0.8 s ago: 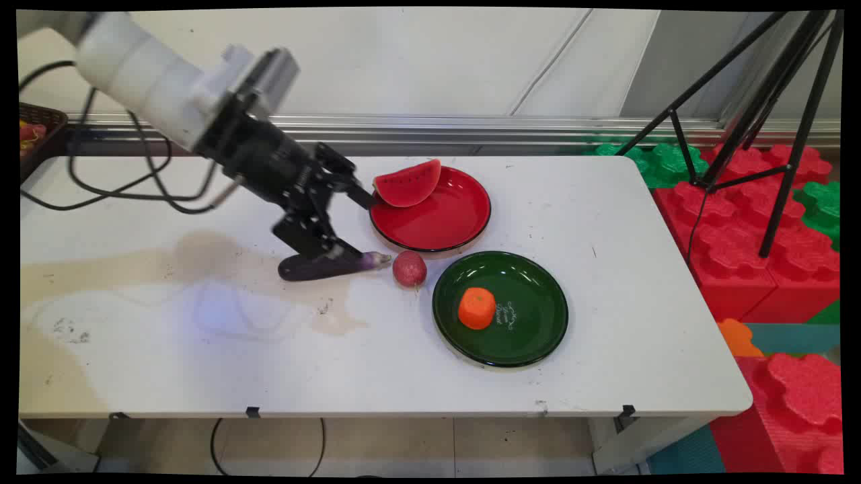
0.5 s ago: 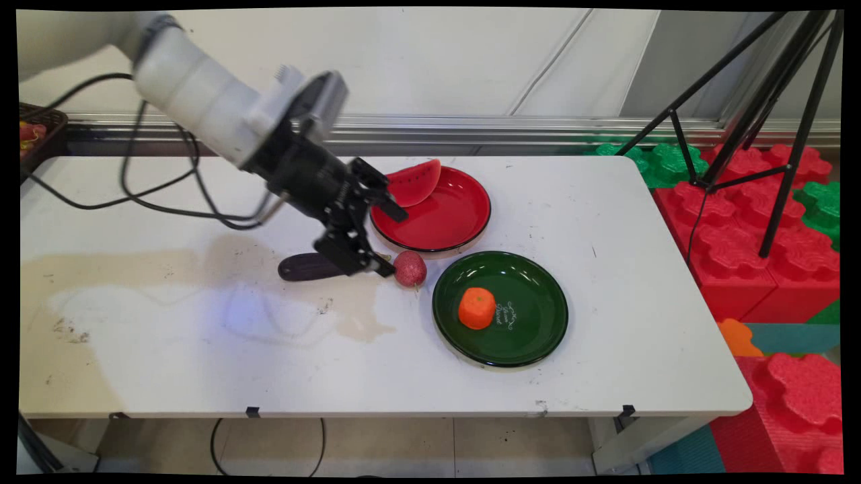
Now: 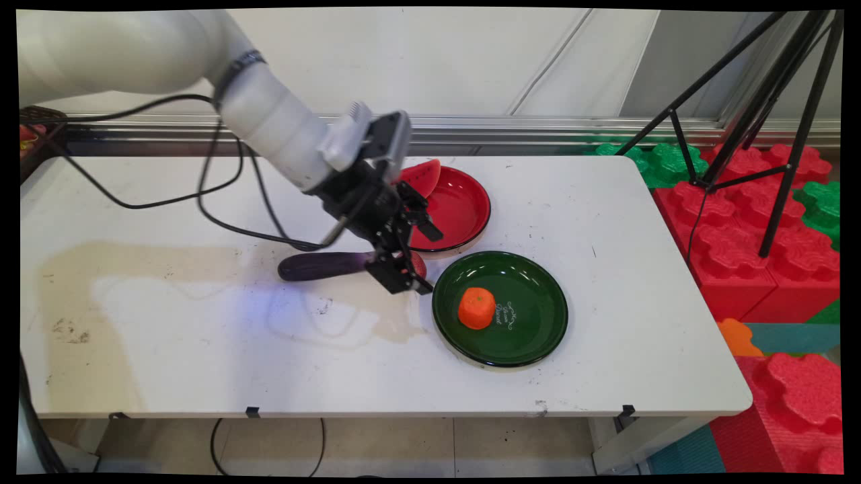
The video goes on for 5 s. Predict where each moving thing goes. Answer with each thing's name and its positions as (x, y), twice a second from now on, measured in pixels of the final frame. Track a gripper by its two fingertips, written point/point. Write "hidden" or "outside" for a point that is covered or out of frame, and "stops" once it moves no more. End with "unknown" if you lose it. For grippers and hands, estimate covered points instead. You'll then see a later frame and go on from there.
orange fruit: (476, 308) (476, 308) (476, 308) (476, 308) (477, 307) (479, 304) (480, 297) (471, 283) (442, 268) (398, 259) (365, 272)
black robot gripper: (430, 289)/(440, 238) (447, 309)/(456, 261) (456, 318)/(467, 270) (465, 325)/(477, 279) (474, 323)/(483, 286) (478, 319)/(484, 286) (480, 311)/(484, 281) (471, 298)/(476, 266) (441, 283)/(446, 250) (398, 274)/(404, 242) (364, 287)/(371, 256)

